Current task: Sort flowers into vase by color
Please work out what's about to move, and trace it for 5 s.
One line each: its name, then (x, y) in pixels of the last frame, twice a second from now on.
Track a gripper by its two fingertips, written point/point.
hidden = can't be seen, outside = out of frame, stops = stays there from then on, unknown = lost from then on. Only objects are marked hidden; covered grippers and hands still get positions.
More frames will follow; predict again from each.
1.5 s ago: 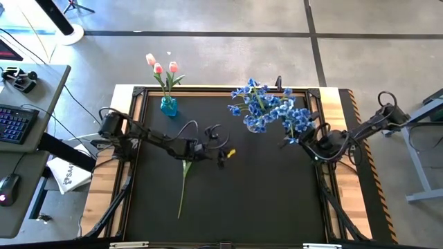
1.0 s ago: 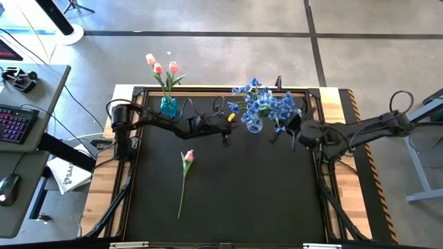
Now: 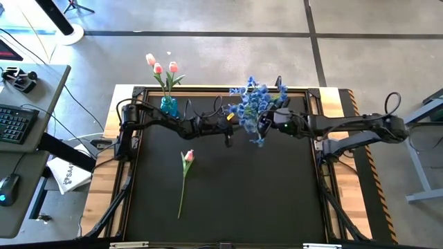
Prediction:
pink tulip: (186, 178) (186, 178) (186, 178) (186, 178) (186, 178) (186, 178) (186, 178) (185, 178) (183, 178) (179, 155) (175, 127)
left gripper: (247, 122)/(247, 126) (240, 123)/(241, 127) (233, 125)/(234, 129) (210, 143)/(208, 154) (182, 165)/(178, 184) (184, 167)/(179, 183) (186, 170)/(180, 183) (187, 172)/(182, 182) (186, 173)/(183, 177) (184, 158)/(183, 160) (183, 138)/(183, 140)
right gripper: (259, 129)/(260, 131) (265, 117)/(263, 125) (270, 105)/(266, 120) (262, 133)/(262, 151) (251, 172)/(256, 190) (251, 169)/(253, 186) (251, 167)/(250, 182) (250, 166)/(247, 180) stops

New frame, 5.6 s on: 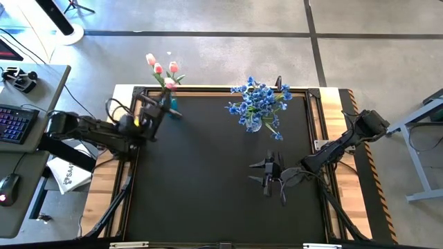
pink tulip: (170, 93) (161, 86) (162, 85) (161, 84) (160, 85) (162, 88) (166, 88) stops
left gripper: (181, 114)/(182, 116) (176, 107)/(176, 109) (176, 106)/(176, 108) (177, 105)/(177, 107) (176, 103)/(175, 105) (177, 102)/(176, 104) (182, 102)/(181, 104) (180, 101)/(179, 103) (175, 101)/(173, 103) (172, 103)/(171, 105) (171, 103)/(167, 110)

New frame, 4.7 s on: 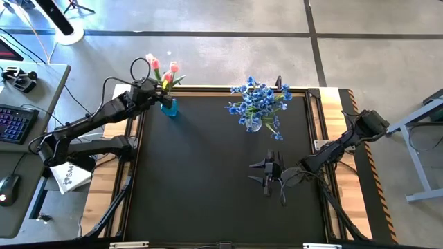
left gripper: (172, 104)/(170, 106) (172, 102)/(169, 112) (181, 105)/(183, 118) (195, 119)/(197, 132) (190, 117)/(192, 129) (185, 116)/(187, 128) (180, 116)/(182, 128) (176, 116)/(177, 128) (175, 121)/(175, 133) (175, 123)/(174, 136) (176, 126)/(174, 139)
right gripper: (248, 166)/(248, 176) (248, 167)/(248, 177) (251, 168)/(251, 177) (265, 165)/(267, 171) (275, 158)/(275, 161) (280, 152)/(280, 154) (281, 153)/(281, 154) (282, 153)/(282, 154) (281, 145)/(281, 146) (279, 142)/(279, 143) (277, 142)/(277, 143)

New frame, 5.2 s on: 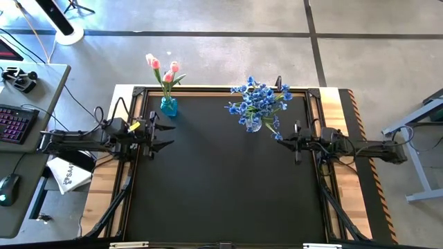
left gripper: (176, 128)/(174, 141) (178, 139)/(177, 150) (178, 145)/(178, 147) (173, 144)/(173, 145) (172, 148)/(172, 149) stops

